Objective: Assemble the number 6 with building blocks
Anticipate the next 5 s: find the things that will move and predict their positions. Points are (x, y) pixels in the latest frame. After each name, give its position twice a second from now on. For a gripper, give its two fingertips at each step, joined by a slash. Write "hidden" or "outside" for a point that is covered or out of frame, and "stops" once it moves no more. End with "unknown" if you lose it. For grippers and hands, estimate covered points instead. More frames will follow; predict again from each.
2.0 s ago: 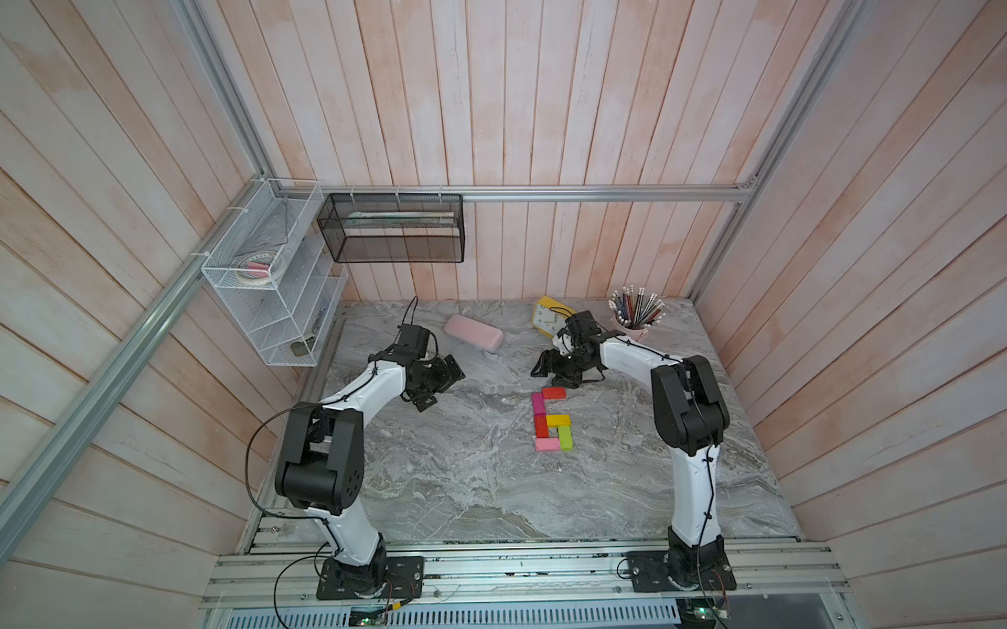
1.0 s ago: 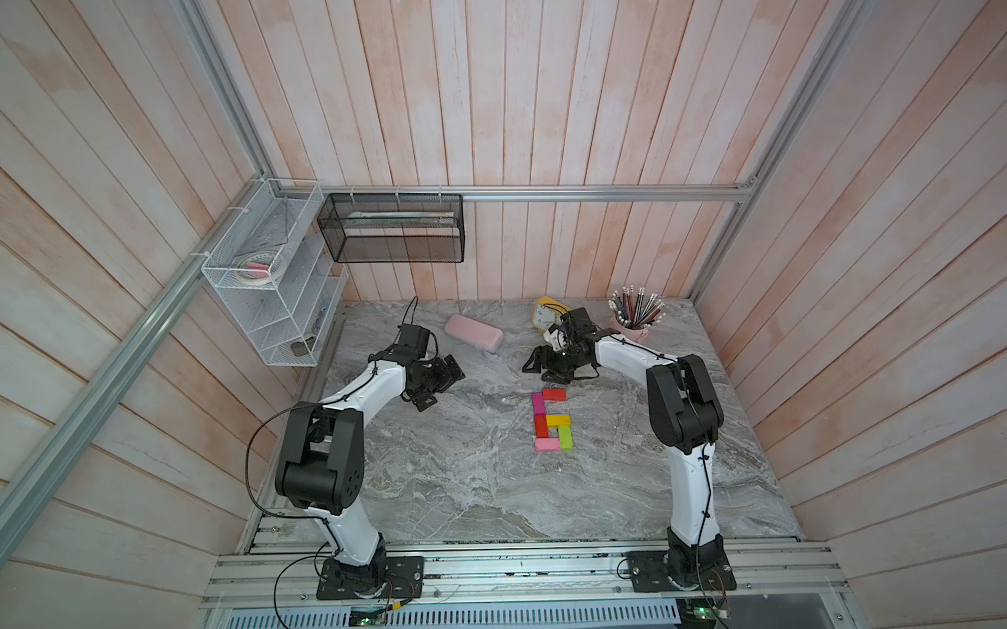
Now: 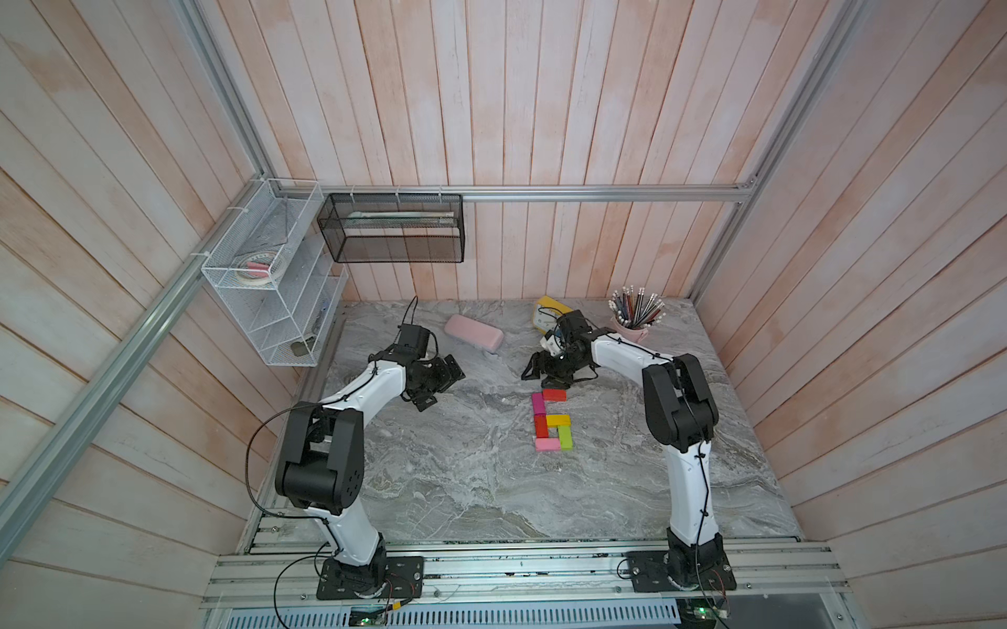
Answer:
robot's right gripper: (521, 378)/(540, 386) (520, 379)/(539, 387) (519, 380)/(538, 387) (521, 367)/(539, 375) (550, 371)/(569, 380) (551, 375)/(570, 385) (548, 385)/(567, 393) (546, 386)/(565, 395) (544, 387)/(563, 396) (549, 386)/(569, 394) (553, 402)/(576, 409)

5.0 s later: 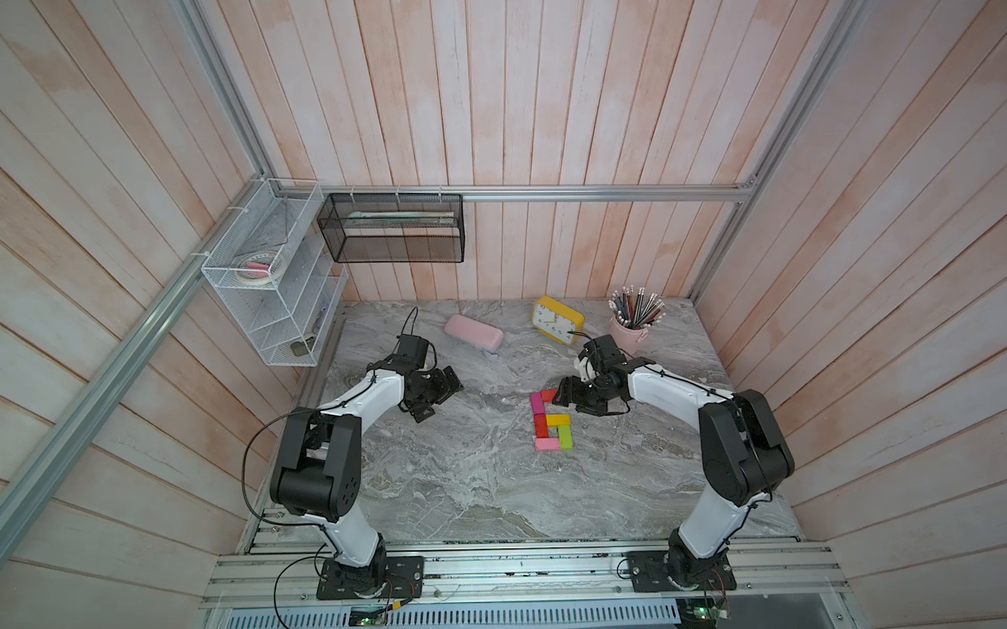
robot's left gripper: (436, 411)/(463, 388) (464, 444)/(488, 418) (488, 445)/(510, 418) (507, 438)/(528, 411) (517, 443)/(539, 416) (525, 443)/(547, 417) (530, 445)/(552, 418) (536, 443)/(558, 417) (503, 430)/(530, 407) (386, 393)/(423, 382) (353, 387)/(392, 377)
robot's right gripper: (553, 402)/(576, 409) (579, 398)/(601, 411) (592, 395)/(613, 409) (599, 395)/(621, 410) (599, 403)/(621, 418) (602, 404)/(623, 419) (604, 406)/(625, 421) (606, 406)/(627, 422) (610, 396)/(631, 410) (643, 381)/(683, 387) (655, 387)/(696, 396)

